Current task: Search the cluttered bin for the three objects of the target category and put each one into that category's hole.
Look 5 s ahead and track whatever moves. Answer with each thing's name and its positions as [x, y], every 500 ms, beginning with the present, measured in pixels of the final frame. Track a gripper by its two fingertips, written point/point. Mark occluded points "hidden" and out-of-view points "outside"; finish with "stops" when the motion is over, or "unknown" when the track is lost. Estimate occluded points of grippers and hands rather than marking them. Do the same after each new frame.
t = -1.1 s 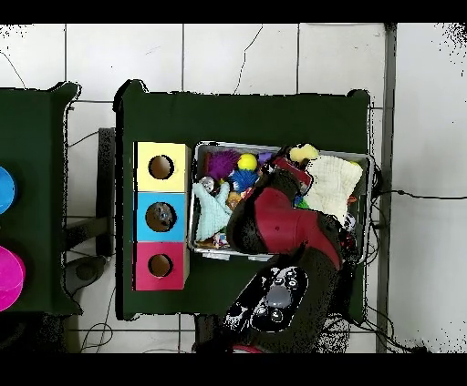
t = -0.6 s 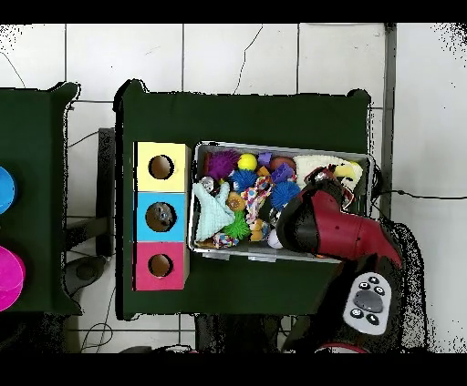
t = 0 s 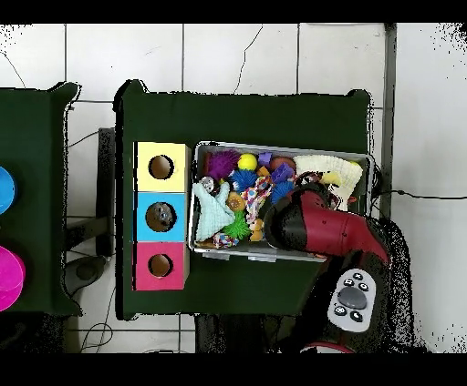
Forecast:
yellow plush duck: [328, 180] [309, 173] [305, 162] stops
gripper: [328, 177]/[331, 180] [313, 170]/[324, 180] [310, 176]/[322, 186] [312, 178]/[323, 189] [296, 194]/[304, 206] [277, 204]/[284, 216] [270, 214]/[278, 226] [260, 222]/[266, 233] [261, 224]/[267, 235] [259, 231]/[263, 241] [259, 233]/[261, 237]

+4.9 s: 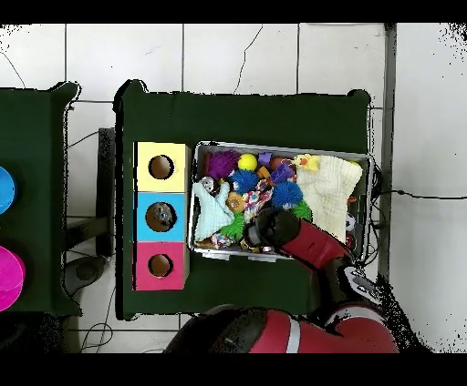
shiny silver ball: hidden hidden hidden hidden hidden [280, 186] [247, 173] [216, 161] [204, 151] [209, 154] [209, 154]
gripper: [259, 234]/[261, 238] [262, 233]/[264, 238] [275, 219]/[275, 219] [303, 214]/[303, 214] [322, 206]/[322, 206] [301, 186]/[301, 186] [262, 172]/[262, 172] [226, 165]/[226, 165] [186, 179]/[186, 179] [183, 192]/[183, 192] [226, 173]/[234, 186]

